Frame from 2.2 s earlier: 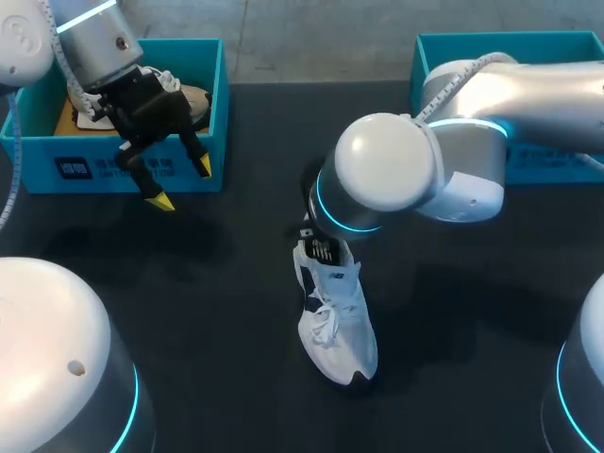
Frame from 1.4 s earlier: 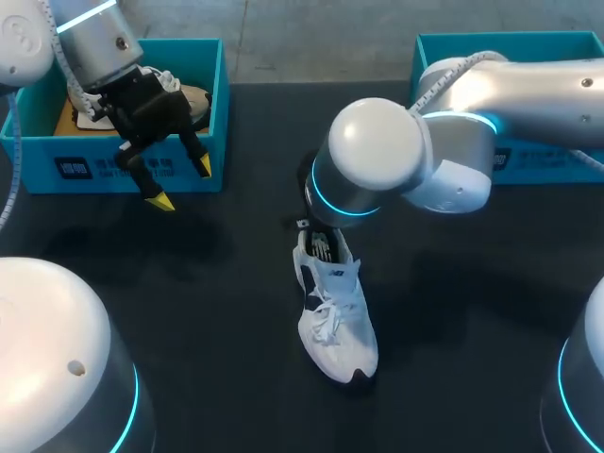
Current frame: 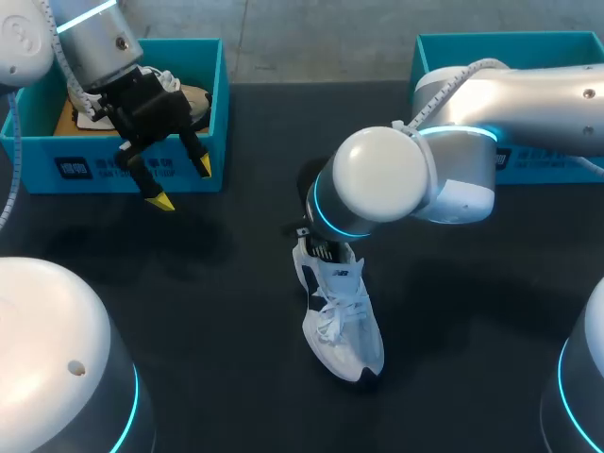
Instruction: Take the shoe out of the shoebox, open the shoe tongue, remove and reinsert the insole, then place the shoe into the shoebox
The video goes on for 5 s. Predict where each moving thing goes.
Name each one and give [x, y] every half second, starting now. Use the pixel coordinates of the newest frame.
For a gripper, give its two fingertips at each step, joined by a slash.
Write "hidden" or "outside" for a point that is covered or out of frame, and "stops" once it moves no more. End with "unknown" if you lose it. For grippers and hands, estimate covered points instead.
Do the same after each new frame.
robot's right gripper: [313, 229]/[313, 229] [315, 238]/[315, 238] [321, 259]/[321, 259] [323, 257]/[323, 257] [318, 232]/[318, 232] [315, 236]/[315, 236] [313, 233]/[313, 233] [315, 226]/[315, 226] [315, 238]/[315, 238] [324, 258]/[324, 258] [324, 255]/[324, 255]

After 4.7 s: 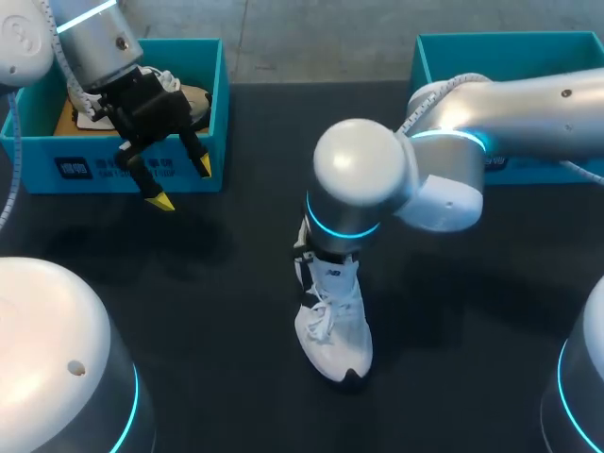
robot's right gripper: [325, 262]/[325, 262] [322, 245]/[322, 245] [321, 244]/[321, 244] [322, 253]/[322, 253] [321, 242]/[321, 242] [329, 245]/[329, 245] [327, 265]/[327, 265] [324, 254]/[324, 254] [328, 252]/[328, 252] [329, 262]/[332, 261] [319, 269]/[338, 264]

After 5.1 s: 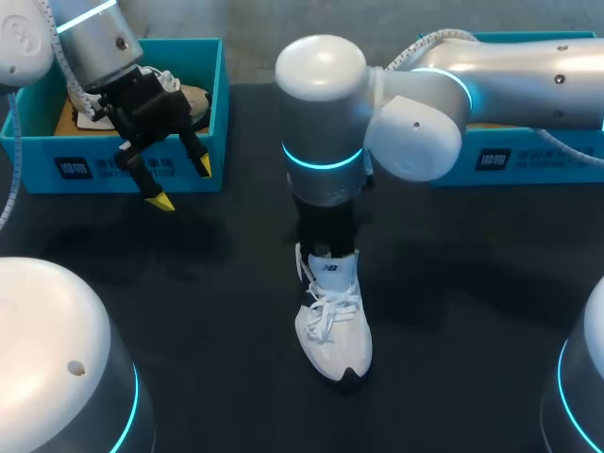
robot's right gripper: [317, 269]/[338, 263] [305, 270]/[352, 257] [305, 273]/[355, 262] [308, 271]/[360, 260] [311, 278]/[364, 269] [309, 289]/[364, 281] [317, 291]/[342, 287] [323, 279]/[337, 277] [328, 266]/[335, 265] [331, 263]/[338, 262] [324, 260]/[336, 258]

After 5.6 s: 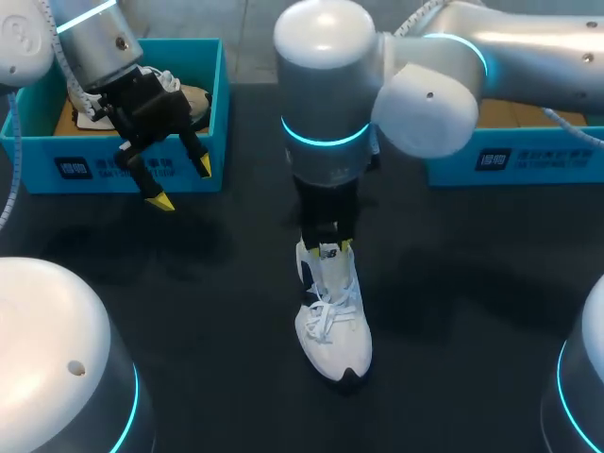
white sneaker: [332, 297] [332, 297] [332, 297] [332, 297] [332, 297] [332, 297] [332, 297] [336, 294] [342, 285] [351, 262] [387, 219]
robot's right gripper: [321, 254]/[338, 250] [307, 251]/[349, 221] [309, 250]/[331, 210] [324, 231]/[329, 187] [311, 226]/[313, 183] [318, 224]/[319, 182] [324, 230]/[323, 190] [325, 230]/[323, 205] [325, 227]/[325, 223] [341, 199]/[341, 194] [373, 140]/[373, 134]

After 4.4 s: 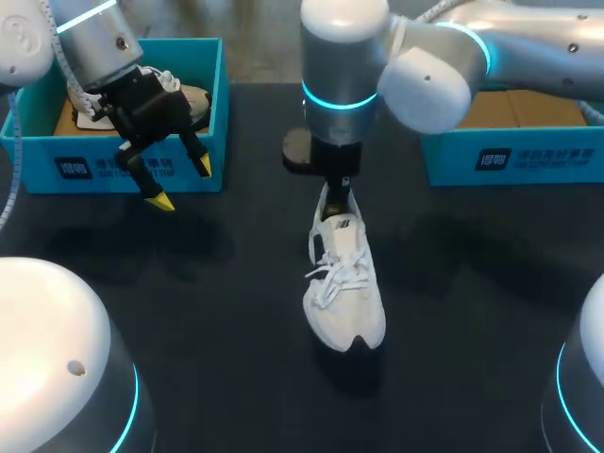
white sneaker: [343, 272] [383, 221] [400, 209] [422, 189] [468, 131] [468, 122] [485, 109] [522, 77] [538, 59] [538, 55] [544, 48]
robot's left gripper: [204, 178]/[172, 207] [204, 178]/[172, 207] [204, 177]/[172, 207] [177, 163]/[133, 190] [148, 147]/[101, 173] [127, 138]/[79, 163] stops
robot's right gripper: [335, 208]/[336, 203] [374, 153]/[374, 148] [386, 136]/[386, 131] [403, 121]/[403, 116] [444, 66]/[443, 61] [445, 56]/[444, 51] [454, 50]/[453, 45] [498, 16]/[497, 11] [503, 5]/[502, 1] [512, 8]/[510, 3] [514, 0]/outside

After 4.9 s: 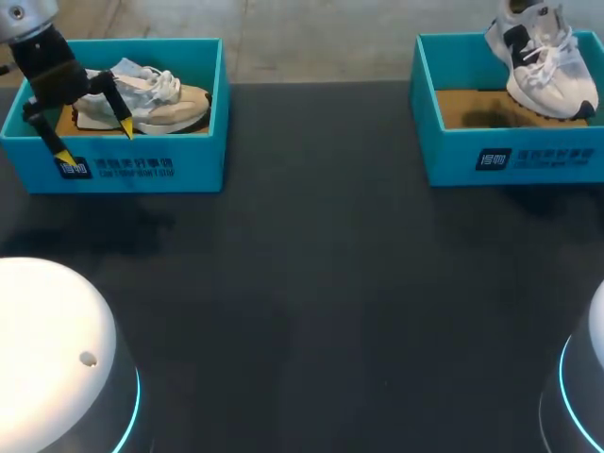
white sneaker: [541, 51] [557, 37] [552, 41] [544, 44] [536, 47] [528, 50] [524, 51] [524, 60] [525, 80] [525, 97] [525, 111]
robot's right gripper: [514, 3]/outside outside outside [580, 3]/outside [595, 21]/[600, 18] [599, 24]/[602, 21] outside [602, 55]/outside outside [602, 90]/outside [601, 103]/outside

